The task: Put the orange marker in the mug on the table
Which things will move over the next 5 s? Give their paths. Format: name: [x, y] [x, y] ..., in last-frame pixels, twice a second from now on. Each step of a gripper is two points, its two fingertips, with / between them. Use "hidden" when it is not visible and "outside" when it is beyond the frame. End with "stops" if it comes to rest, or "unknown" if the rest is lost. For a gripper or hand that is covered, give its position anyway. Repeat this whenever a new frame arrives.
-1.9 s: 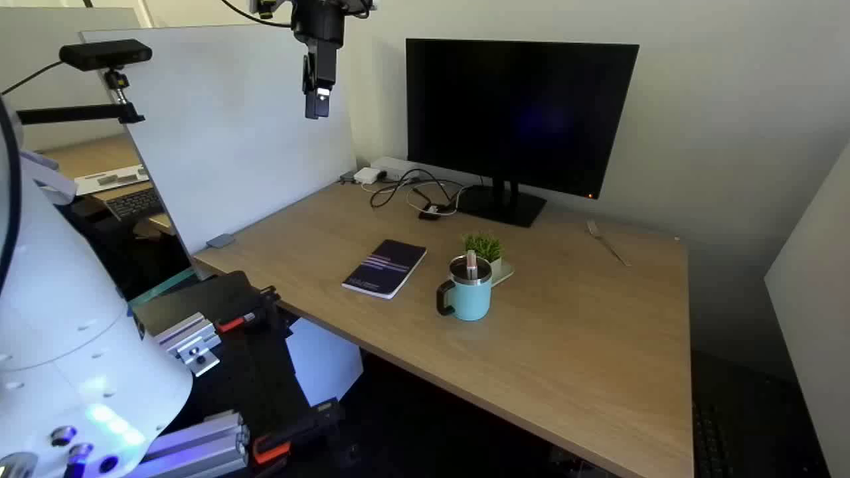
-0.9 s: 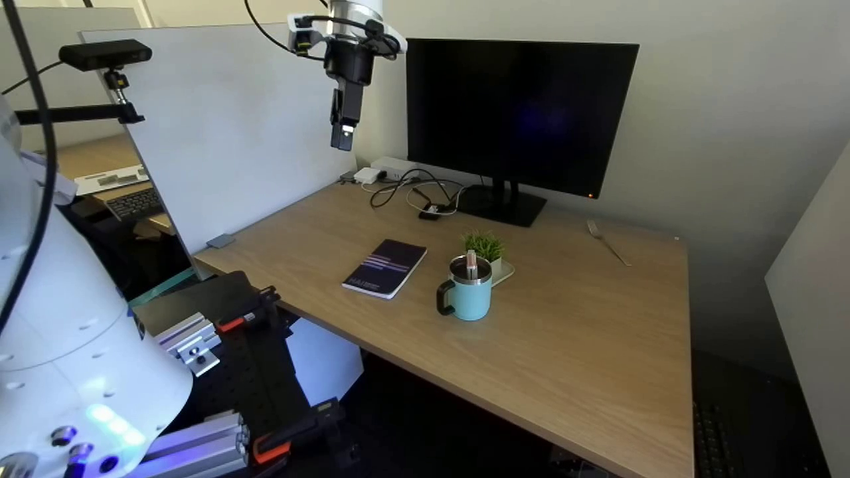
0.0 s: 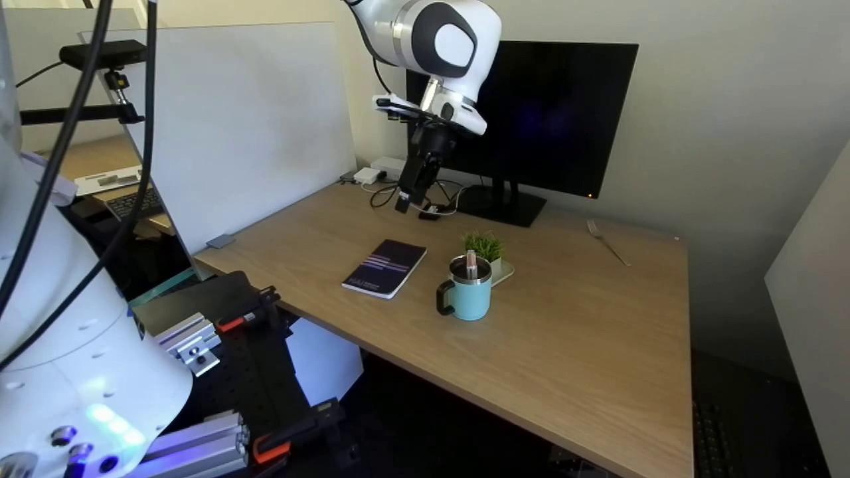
gripper: [403, 213]/[416, 205] [417, 230]/[439, 224] [432, 253]/[460, 245] [444, 250]/[477, 244] [439, 253]/[476, 248] [439, 255]/[477, 249] [441, 251]/[480, 244] [440, 252]/[479, 244] [440, 252]/[479, 245] [442, 258]/[483, 253] [458, 253]/[499, 250]

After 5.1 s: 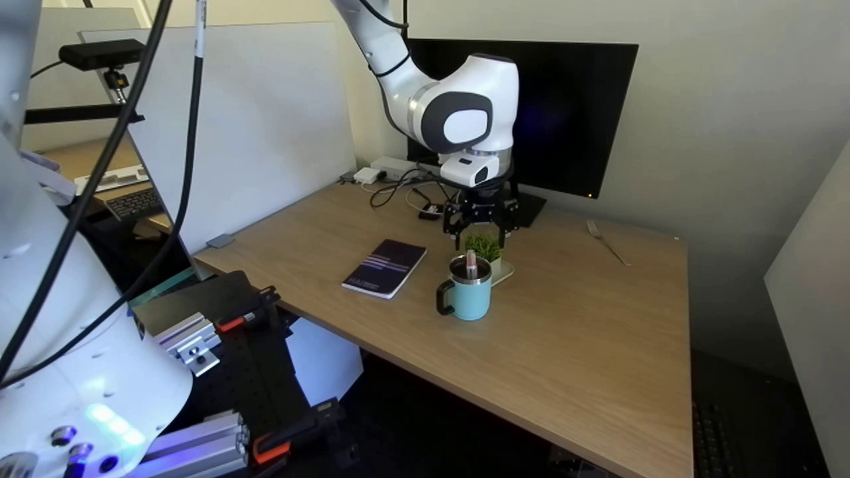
orange marker: [471, 279] [471, 279] [471, 279] [471, 279] [471, 279] [471, 279] [471, 279] [468, 278] [464, 274] [466, 268] [475, 251]
gripper: [460, 250]/[500, 246] [467, 241]/[492, 239] [458, 254]/[487, 254] [460, 260]/[486, 260] [465, 259]/[486, 259] [463, 260]/[483, 261] [462, 265]/[482, 266] [459, 271]/[474, 273] [459, 274]/[470, 275] [462, 268]/[473, 269] [472, 249]/[483, 249]

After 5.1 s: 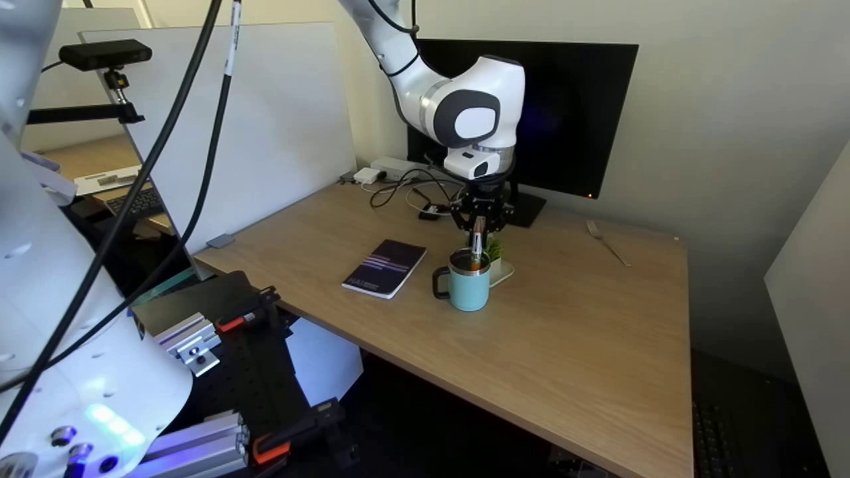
orange marker: [477, 247] [482, 231] [482, 212] [469, 197] [456, 182] [444, 190] [442, 206] [444, 217] [435, 222] [423, 227] [419, 241]
gripper: [473, 245]/[484, 246] [477, 229]/[488, 228] [477, 207]/[486, 205] [467, 195]/[475, 191] [451, 181]/[455, 176] [439, 188]/[441, 183] [438, 203]/[439, 198] [440, 212]/[441, 208] [429, 217]/[432, 214] [418, 221]/[422, 220] [413, 237]/[417, 236]

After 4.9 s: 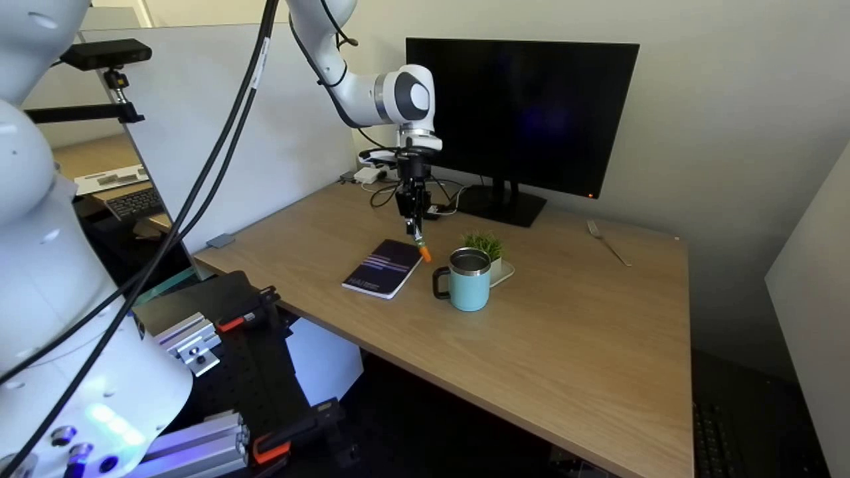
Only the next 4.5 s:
orange marker: [418, 239] [420, 246] [417, 258] [416, 268] [416, 270] [411, 277] [430, 274] [450, 270] stops
gripper: [413, 234]/[418, 233] [414, 241]/[418, 240] [412, 252]/[417, 251] [411, 262]/[416, 261] [410, 265]/[415, 264] [408, 263]/[422, 260] [421, 241]/[437, 233] [430, 220]/[436, 206] [424, 218]/[420, 198] [420, 220]/[413, 197]

